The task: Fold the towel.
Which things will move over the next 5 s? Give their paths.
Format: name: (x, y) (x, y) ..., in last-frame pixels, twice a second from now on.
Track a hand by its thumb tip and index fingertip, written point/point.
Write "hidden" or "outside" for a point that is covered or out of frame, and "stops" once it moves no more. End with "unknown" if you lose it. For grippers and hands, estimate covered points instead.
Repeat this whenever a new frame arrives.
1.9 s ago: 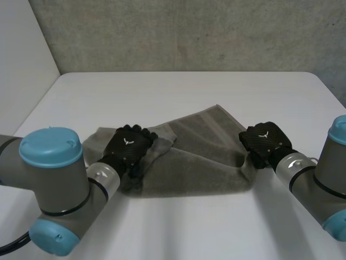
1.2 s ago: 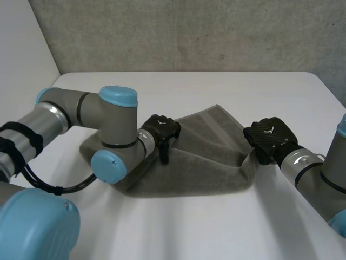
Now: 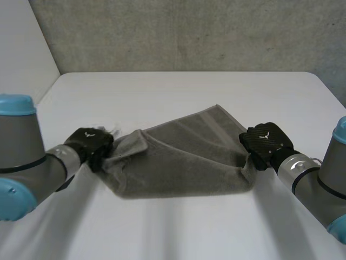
grey towel: (178, 158) (174, 159) (173, 159) (174, 158) (169, 145) (162, 121) (166, 98) (170, 108) (174, 131) (179, 132) (182, 140)
left hand: (98, 170)/(106, 156) (69, 178)/(82, 149) (101, 180)/(113, 150) (118, 178)/(127, 152) (94, 144)/(99, 126) (82, 105)/(85, 88) (87, 97)/(92, 80) (80, 128)/(89, 113) (73, 167)/(84, 152) (54, 154)/(65, 135) (63, 136)/(71, 118)
right hand: (259, 167)/(248, 151) (259, 168)/(247, 152) (259, 169)/(247, 153) (260, 168)/(248, 152) (268, 152)/(255, 135) (262, 99)/(248, 83) (248, 85)/(235, 69) (262, 124)/(247, 107) (285, 160)/(268, 143) (314, 146)/(294, 127) (300, 133)/(280, 117)

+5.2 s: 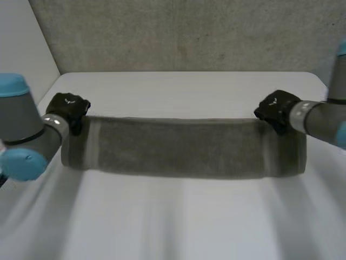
grey towel: (183, 147) (181, 135) (181, 139) (193, 140) (221, 143) (214, 145) (198, 146) (192, 147) (195, 147) (189, 148) (174, 150)
left hand: (77, 133)/(83, 116) (94, 123)/(99, 97) (98, 126)/(105, 75) (94, 160)/(104, 104) (94, 163)/(103, 107) (94, 162)/(104, 105) (95, 160)/(105, 103) (110, 158)/(125, 100) (119, 164)/(135, 106) (119, 149)/(130, 89) (117, 124)/(121, 62)
right hand: (279, 132)/(261, 119) (266, 122)/(252, 101) (282, 149)/(257, 108) (297, 163)/(278, 130) (336, 147)/(325, 125) (288, 143)/(273, 116) (218, 141)/(195, 106) (241, 158)/(219, 126) (256, 164)/(240, 143) (231, 157)/(211, 133) (182, 152)/(155, 120)

